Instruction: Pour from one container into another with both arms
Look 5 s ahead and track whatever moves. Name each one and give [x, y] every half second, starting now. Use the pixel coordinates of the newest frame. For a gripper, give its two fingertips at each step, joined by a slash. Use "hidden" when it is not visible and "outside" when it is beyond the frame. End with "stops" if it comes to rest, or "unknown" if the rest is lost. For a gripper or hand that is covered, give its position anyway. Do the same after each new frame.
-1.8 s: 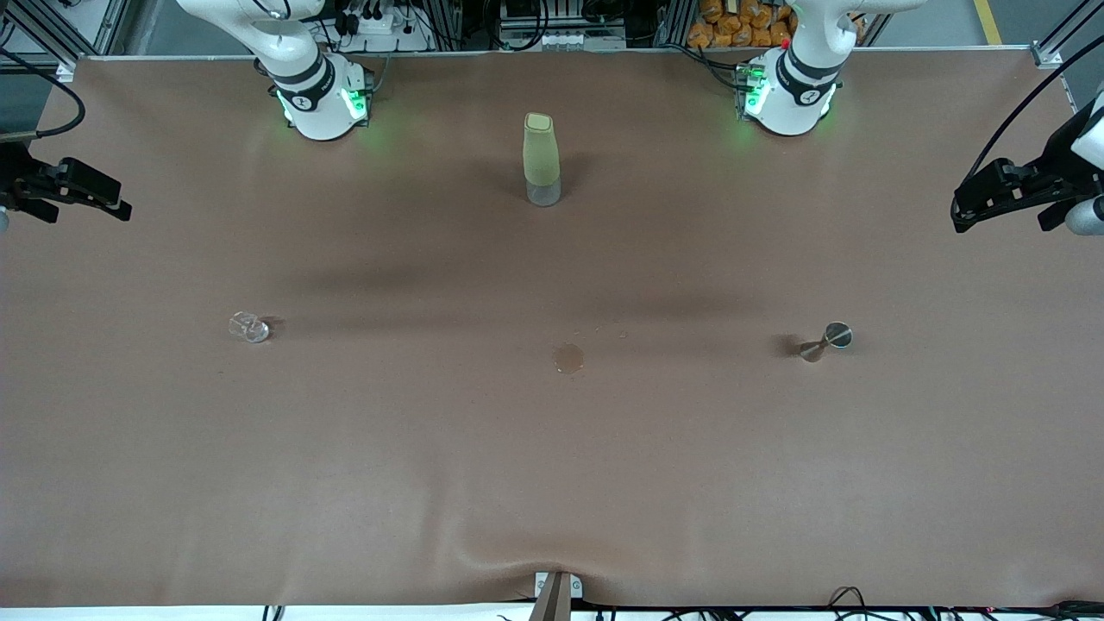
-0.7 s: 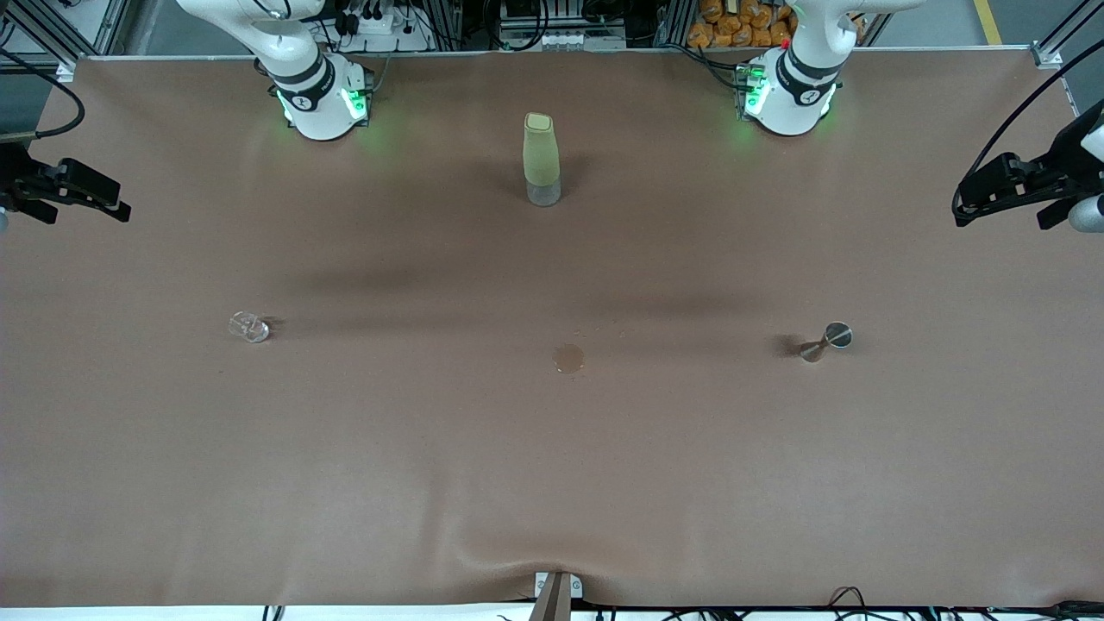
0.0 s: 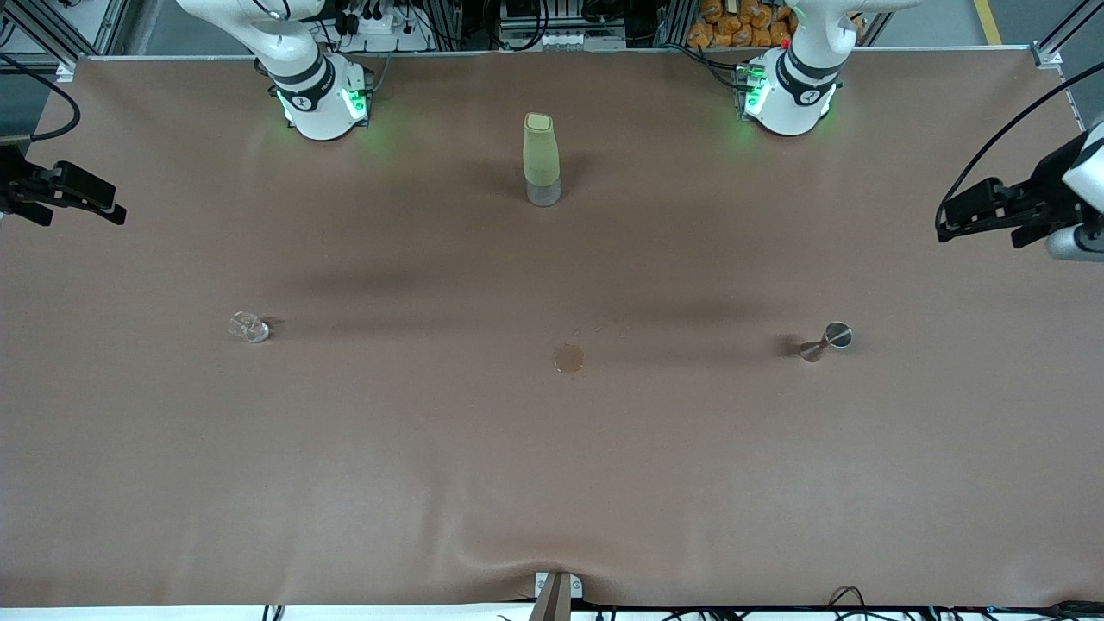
robot's left gripper: [942, 237]/[1010, 242] [919, 254]/[983, 259] [915, 255]/[979, 259] [902, 258]/[964, 266] [891, 262]/[951, 273] [903, 264]/[958, 280] [909, 265]/[956, 290] [918, 274]/[951, 309] [898, 288]/[921, 330] [880, 298]/[891, 343] [862, 304]/[872, 350]
robot's right gripper: [53, 220]/[122, 218] [55, 220]/[123, 219] [27, 220]/[96, 213] outside/[40, 186] outside outside/[5, 188] [53, 280]/[72, 226] [124, 311]/[134, 263] [163, 321]/[176, 278] [188, 333]/[205, 291] [196, 338]/[218, 298]

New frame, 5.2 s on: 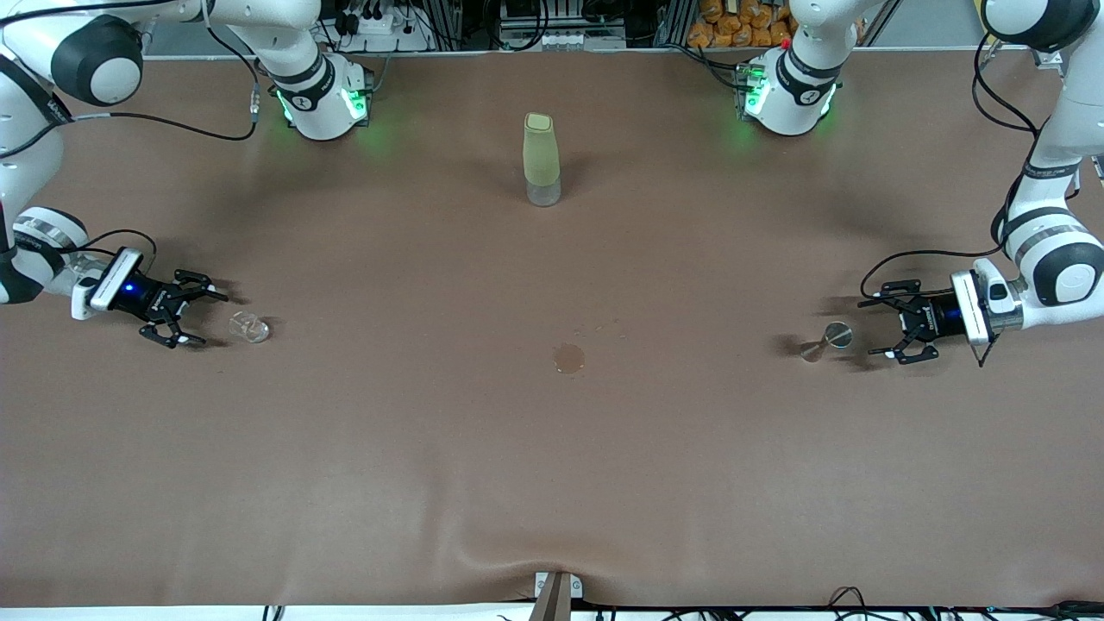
small clear glass cup: [250, 326] [250, 326] [250, 326] [251, 327] [252, 329] [256, 332] [276, 335] [300, 338] [300, 325] [297, 284] [299, 254]
steel double-cone jigger: [826, 342] [826, 342] [826, 342] [826, 342] [826, 342] [826, 342] [826, 342] [826, 344] [827, 347] [833, 360] [850, 367]
robot's left gripper: [858, 308]/[869, 352] [844, 321]/[857, 362] [833, 321]/[843, 362] [823, 328]/[832, 364] [817, 331]/[825, 365] [816, 333]/[823, 363] [816, 335]/[821, 361] [816, 341]/[819, 355] [815, 346]/[817, 356] [821, 359]/[823, 369] [839, 365]/[841, 376]
robot's right gripper: [202, 341]/[224, 302] [211, 345]/[233, 306] [233, 350]/[252, 310] [246, 355]/[265, 316] [255, 360]/[274, 321] [274, 349]/[279, 339] [298, 348]/[301, 341] [329, 348]/[331, 340] [330, 332]/[331, 325] [331, 288]/[331, 280] [336, 255]/[335, 246]

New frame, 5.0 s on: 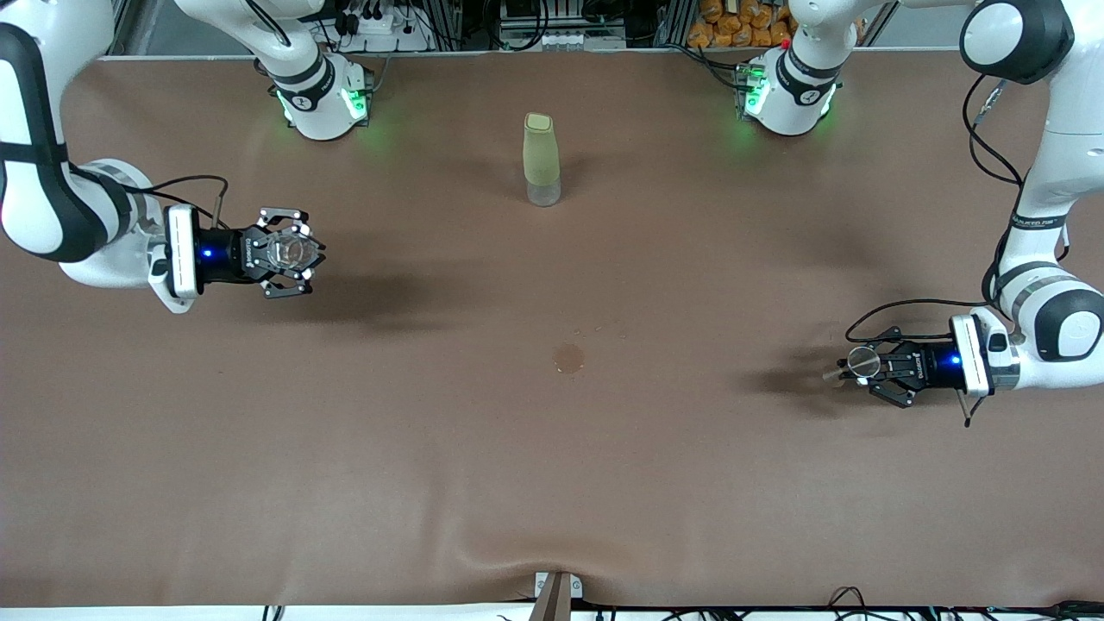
small clear glass cup: [297, 254] [347, 257] [408, 255] [459, 247] [482, 241] [500, 238] [507, 238] [507, 240] [507, 240] [512, 249] [518, 259]
steel double-cone jigger: [850, 367] [843, 364] [828, 359] [817, 358] [814, 363] [808, 365] [804, 369] [757, 378] [665, 376] [619, 365] [578, 354]
robot's left gripper: [839, 365]/[841, 376] [833, 364]/[834, 375] [818, 356]/[819, 367] [806, 355]/[806, 366] [803, 364]/[804, 374] [798, 365]/[798, 376] [793, 368]/[794, 379] [754, 379]/[755, 390] [654, 377]/[655, 388] [592, 362]/[592, 373] [552, 352]/[552, 363]
robot's right gripper: [336, 256]/[335, 247] [379, 262]/[379, 253] [448, 263]/[448, 254] [502, 252]/[503, 242] [534, 244]/[535, 235] [545, 243]/[546, 234] [550, 245]/[550, 235] stops

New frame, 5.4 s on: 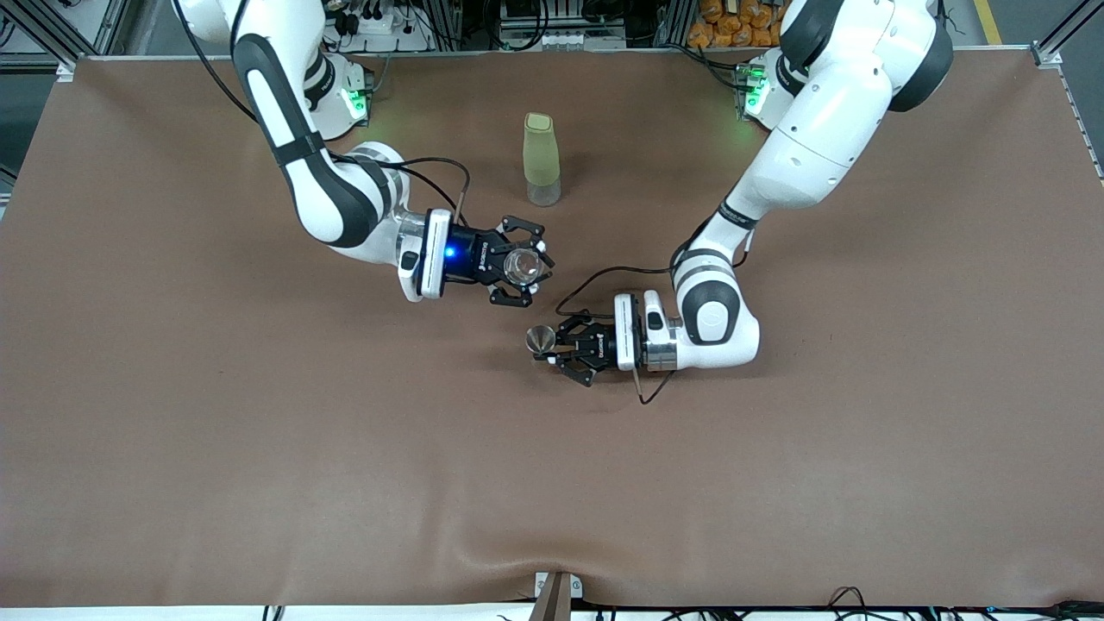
small clear glass cup: [523, 267] [531, 285] [521, 296] [526, 297] stops
robot's right gripper: [566, 276]/[567, 267] [571, 294]/[573, 285] [561, 309]/[563, 301] [563, 309]/[565, 301] [569, 305]/[571, 296] [569, 304]/[571, 297] [569, 304]/[570, 297] [570, 303]/[571, 297] [572, 301]/[573, 296] stops

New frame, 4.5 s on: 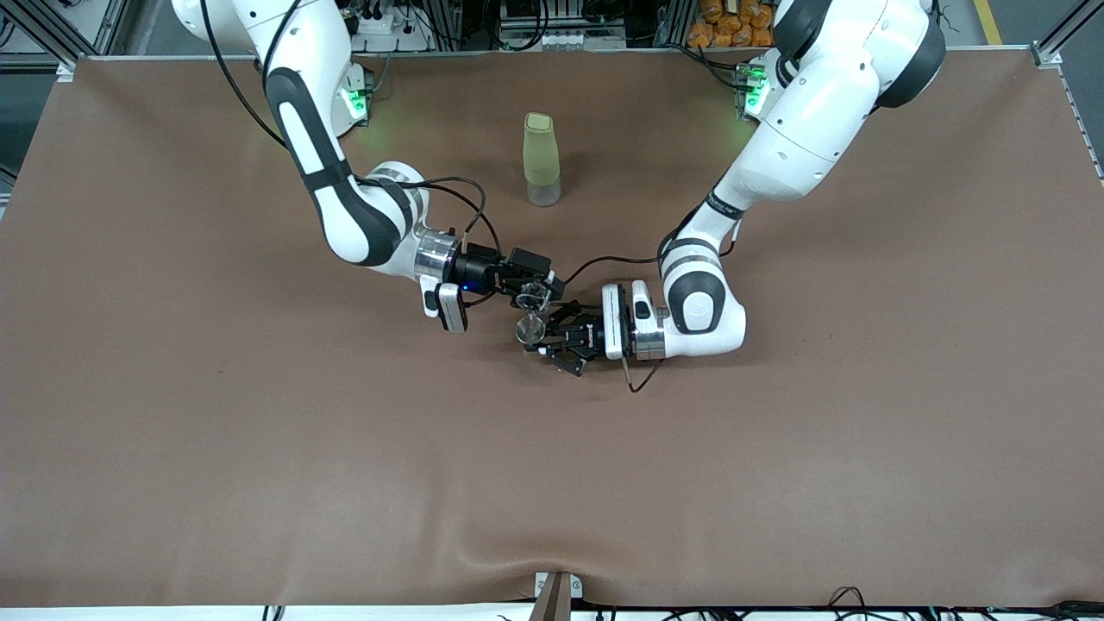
small clear glass cup: [533, 298] [533, 300] [531, 302] [530, 305] [531, 305] [524, 306] [490, 310] [416, 317] [337, 303] [269, 287] [242, 278]
steel double-cone jigger: [533, 333] [533, 333] [533, 333] [533, 333] [537, 338] [538, 340] [547, 344] [593, 360] [706, 362] [785, 358] [823, 353]
robot's left gripper: [524, 336]/[524, 347] [524, 336]/[524, 347] [525, 337]/[525, 347] [525, 337]/[525, 347] [528, 340]/[528, 351] [530, 343]/[531, 353] [533, 344]/[533, 355] [586, 362]/[586, 373] [695, 362]/[695, 373] [774, 356]/[774, 367] [813, 351]/[814, 362]
robot's right gripper: [576, 296]/[576, 292] [576, 296]/[577, 292] [573, 299]/[574, 296] [572, 303]/[571, 300] [571, 303]/[571, 301] [571, 302]/[571, 299] [542, 314]/[543, 306] [456, 326]/[457, 316] [376, 308]/[377, 299] [307, 295]/[307, 287] [277, 285]/[278, 278]

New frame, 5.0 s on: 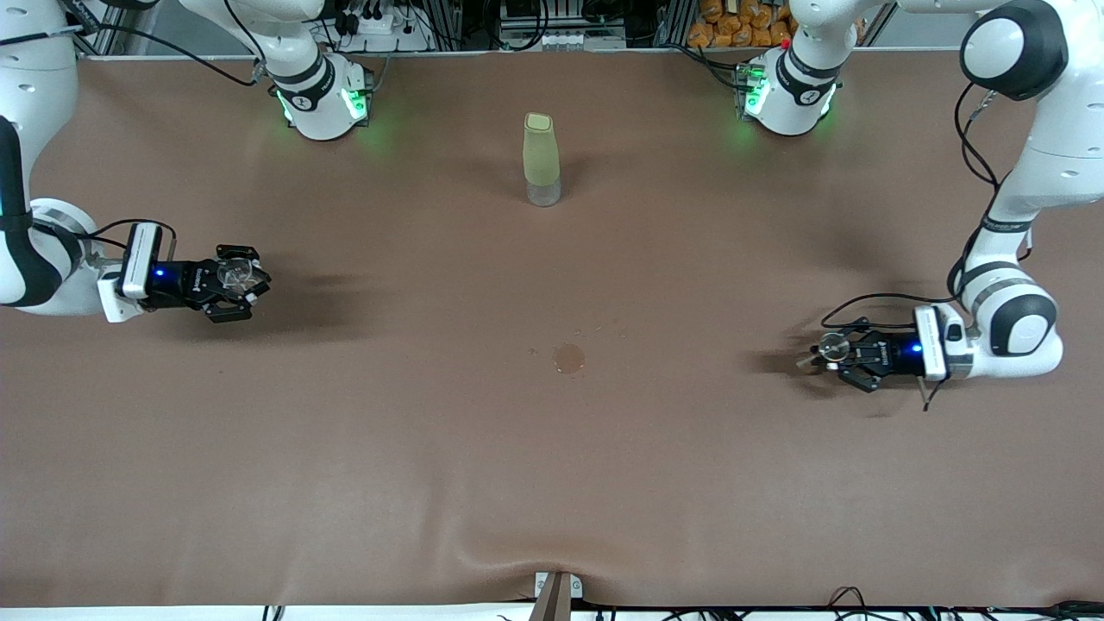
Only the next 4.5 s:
small clear glass cup: [242, 278] [256, 287] [274, 308] [297, 323] stops
steel double-cone jigger: [823, 354] [832, 349] [837, 343] stops
robot's left gripper: [811, 351]/[812, 362] [822, 348]/[824, 358] [827, 341]/[828, 352] [831, 341]/[831, 351] [828, 332]/[830, 357] [849, 316]/[850, 361] [931, 312]/[935, 357] [976, 304]/[1004, 349] [926, 247]/[981, 274] [950, 246]/[1021, 259]
robot's right gripper: [278, 285]/[279, 278] [288, 291]/[289, 284] [306, 318]/[307, 311] [325, 332]/[326, 325] [323, 337]/[326, 325] [314, 351]/[322, 310] [298, 343]/[302, 299] [233, 316]/[232, 274] [134, 273]/[151, 236] [110, 235]/[150, 209]

